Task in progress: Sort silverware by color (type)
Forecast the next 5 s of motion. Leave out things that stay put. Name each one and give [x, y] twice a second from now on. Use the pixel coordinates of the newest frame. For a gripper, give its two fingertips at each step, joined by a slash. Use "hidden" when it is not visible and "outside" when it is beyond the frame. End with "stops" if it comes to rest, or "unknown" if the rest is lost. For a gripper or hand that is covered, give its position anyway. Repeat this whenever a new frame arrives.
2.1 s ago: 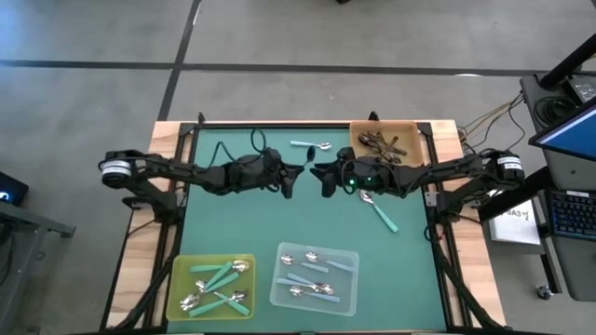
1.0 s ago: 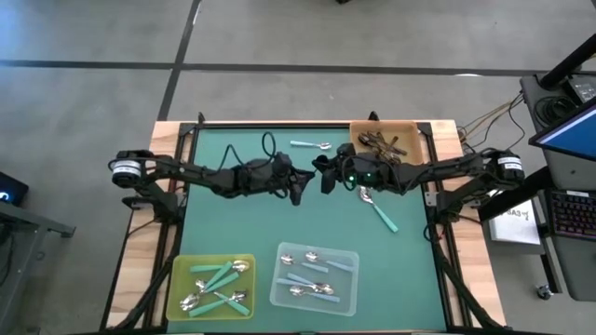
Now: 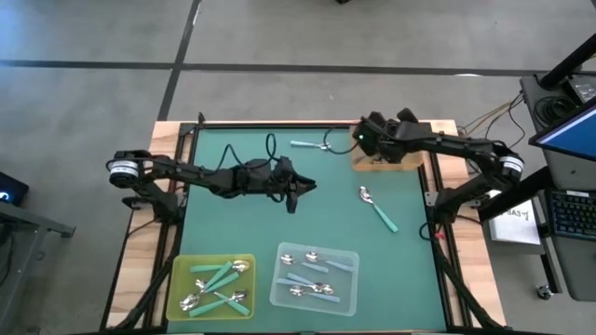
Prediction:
green-handled spoon: [378, 209] [378, 209] [378, 209] [378, 209] [378, 209] [378, 209] [364, 202] [341, 189] [318, 177] [311, 172] [307, 172]
robot's left gripper: [315, 183]/[316, 186] [314, 185]/[315, 188] [312, 187]/[313, 189] [312, 187]/[313, 190] [306, 195]/[307, 198] [303, 204]/[304, 206] [303, 204]/[304, 207] [299, 205]/[300, 207] [310, 187]/[310, 190] [309, 184]/[311, 188] [312, 174]/[315, 183]
robot's right gripper: [385, 126]/[385, 126] [389, 137]/[390, 137] [380, 140]/[381, 139] [371, 153]/[376, 150] [370, 200]/[375, 195] [378, 211]/[383, 206] [377, 215]/[380, 210] [354, 202]/[354, 201] [317, 181]/[317, 180] [309, 175]/[310, 173] [306, 177]/[307, 176]

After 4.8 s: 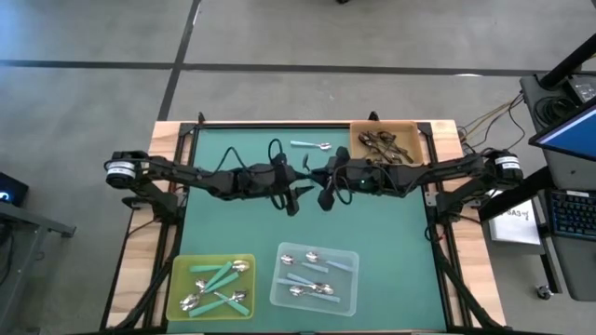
green-handled spoon: [308, 171] [306, 173] [308, 172] [274, 193] [229, 254] [216, 286] [210, 299] stops
robot's left gripper: [311, 176]/[313, 185] [312, 175]/[314, 182] [311, 176]/[312, 179] [267, 203]/[268, 206] [218, 269]/[218, 272] [206, 272]/[207, 280] [226, 247]/[226, 255] [228, 235]/[229, 243] [229, 229]/[229, 237] [230, 226]/[230, 235] [233, 218]/[234, 226]
robot's right gripper: [307, 176]/[308, 175] [305, 178]/[306, 177] [305, 182]/[308, 174] [331, 185]/[337, 174] [326, 195]/[331, 185] [321, 196]/[325, 186] [315, 164]/[321, 157] [311, 150]/[315, 143] [307, 145]/[311, 138] [314, 144]/[315, 142] [313, 155]/[313, 155]

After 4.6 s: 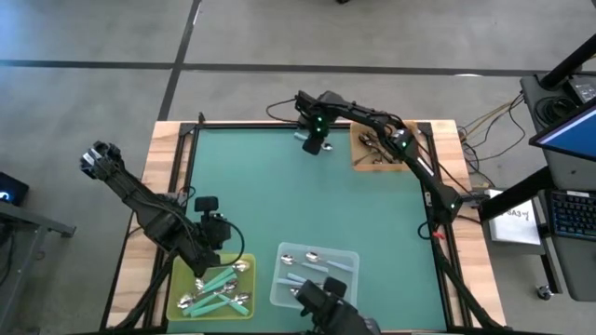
blue-handled spoon: [313, 141] hidden hidden [321, 285] [326, 293] stops
robot's left gripper: [230, 226]/[230, 234] [232, 215]/[234, 222] [219, 197]/[223, 204] [220, 196]/[225, 202] [222, 196]/[226, 202] [226, 189]/[231, 195] [226, 189]/[231, 195] [226, 189]/[231, 195] [230, 184]/[235, 189] [237, 178]/[240, 182] [247, 168]/[249, 172]
robot's right gripper: [315, 144]/[316, 143] [312, 163]/[312, 163] [317, 244]/[317, 244] [315, 281]/[315, 280] [329, 278]/[326, 269] [356, 220]/[357, 213] [370, 203]/[370, 198] [369, 184]/[370, 179] [371, 173]/[373, 168] stops

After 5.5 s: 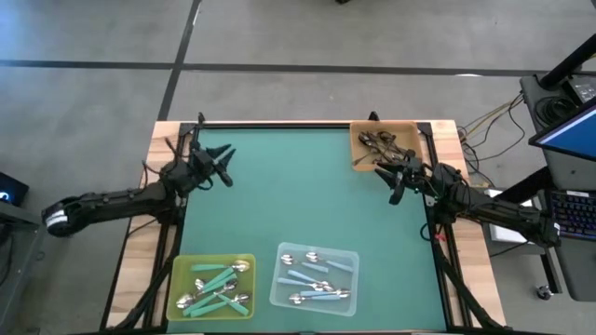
robot's left gripper: [233, 146]/[236, 150] [215, 134]/[219, 137] [208, 137]/[212, 139] stops

